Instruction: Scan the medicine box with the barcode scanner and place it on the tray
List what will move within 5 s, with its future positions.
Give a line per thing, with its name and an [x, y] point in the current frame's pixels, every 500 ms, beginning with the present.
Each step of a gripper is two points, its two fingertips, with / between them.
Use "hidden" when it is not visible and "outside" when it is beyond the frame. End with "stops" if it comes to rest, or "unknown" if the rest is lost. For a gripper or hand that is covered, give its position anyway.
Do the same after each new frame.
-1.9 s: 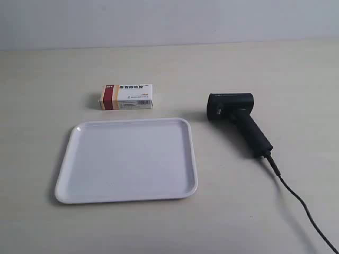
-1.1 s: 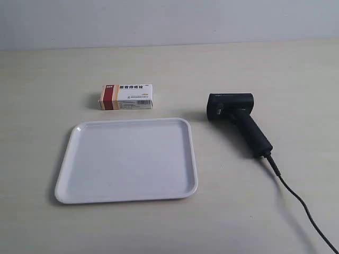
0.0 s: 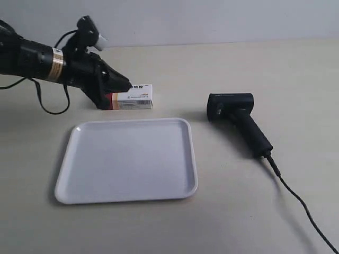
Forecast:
white and red medicine box: [126, 97] [126, 97] [139, 79] [138, 76] [126, 100] [119, 115] [118, 122] [117, 132] [111, 129] [105, 126] [104, 129]
black barcode scanner: [240, 121] [240, 121] [240, 121] [240, 121] [240, 121] [243, 118] [254, 104] [260, 105] [263, 101] [265, 96] [263, 99]
robot's left gripper: [128, 84]/[131, 88] [130, 77]/[146, 104] [137, 85]/[145, 101] [136, 75]/[140, 99] [128, 99]/[131, 125] [127, 105]/[130, 130] [125, 108]/[128, 134] [128, 126]/[128, 152] [130, 124]/[132, 151] [122, 118]/[123, 144] [114, 119]/[114, 143]
robot's right gripper: outside outside [328, 85]/[328, 85] [240, 114]/[269, 113] [223, 118]/[260, 109] [225, 119]/[247, 110] [241, 100]/[266, 87] [241, 105]/[265, 88] [240, 121]/[262, 105] [245, 99]/[270, 82] [248, 98]/[272, 77]

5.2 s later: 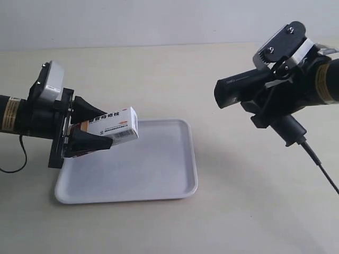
white and red medicine box: [104, 132] [103, 135] [105, 135] [115, 137] [123, 140] [121, 140] [123, 141] [117, 133] stops
black barcode scanner: [261, 102] [248, 92] [246, 98] [240, 110] [243, 110] [254, 102] [265, 111] [260, 117] [262, 130] [264, 144] [261, 148]
robot's left gripper: [114, 120]/[114, 143] [113, 124]/[113, 148] [113, 123]/[113, 146] [128, 131]/[131, 153] [130, 129]/[133, 151] [130, 130]/[131, 152] [135, 131]/[132, 158] [126, 121]/[125, 147] [127, 125]/[126, 150] stops
robot's right gripper: [242, 104]/[265, 83] [230, 98]/[251, 77] [232, 104]/[252, 84] [218, 116]/[236, 96] [222, 129]/[242, 110] [234, 109]/[257, 89] [249, 114]/[273, 93] [241, 118]/[265, 96] [237, 138]/[258, 117] [247, 150]/[268, 131] [239, 152]/[263, 139]

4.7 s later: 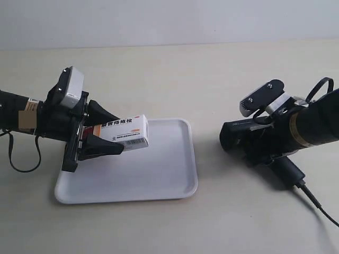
white and red medicine box: [115, 135] [115, 135] [115, 135] [115, 136] [115, 141] [114, 151] [120, 152] [125, 149] stops
black barcode scanner: [262, 148] [260, 148] [261, 142] [264, 132] [263, 136] [264, 144] [265, 149] [261, 150] stops
robot's left gripper: [126, 126]/[125, 150] [126, 126]/[125, 150] [126, 126]/[125, 150] [125, 126]/[125, 150] [125, 127]/[125, 151] [124, 132]/[122, 157] [132, 140]/[136, 162] [120, 100]/[133, 138] [68, 94]/[69, 94] [15, 132]/[16, 133] outside
robot's right gripper: [246, 153]/[267, 137] [234, 153]/[264, 139] [238, 149]/[261, 138] [248, 132]/[273, 118] [243, 138]/[266, 123] [250, 144]/[273, 129] [247, 151]/[272, 141] [235, 112]/[275, 96] [332, 30]/[332, 30] [331, 33]/[331, 33] [330, 33]/[331, 33]

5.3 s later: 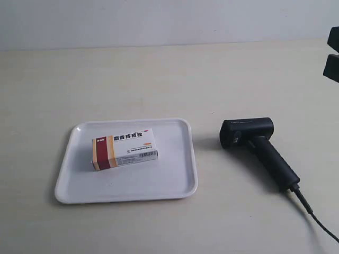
robot's right gripper: [330, 33]/[331, 33] [330, 33]/[331, 33] [328, 33]/[328, 33] [328, 33]/[328, 33] [327, 33]/[328, 33] [327, 33]/[327, 33] [324, 34]/[324, 34] [312, 93]/[312, 93] [306, 105]/[307, 105] [320, 126]/[321, 126] [328, 124]/[329, 124]

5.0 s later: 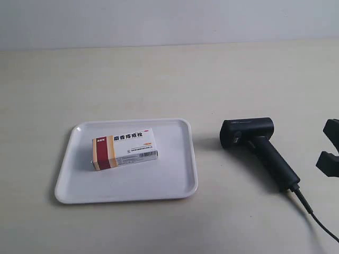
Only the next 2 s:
robot's right gripper: [328, 124]/[329, 124] outside outside outside outside

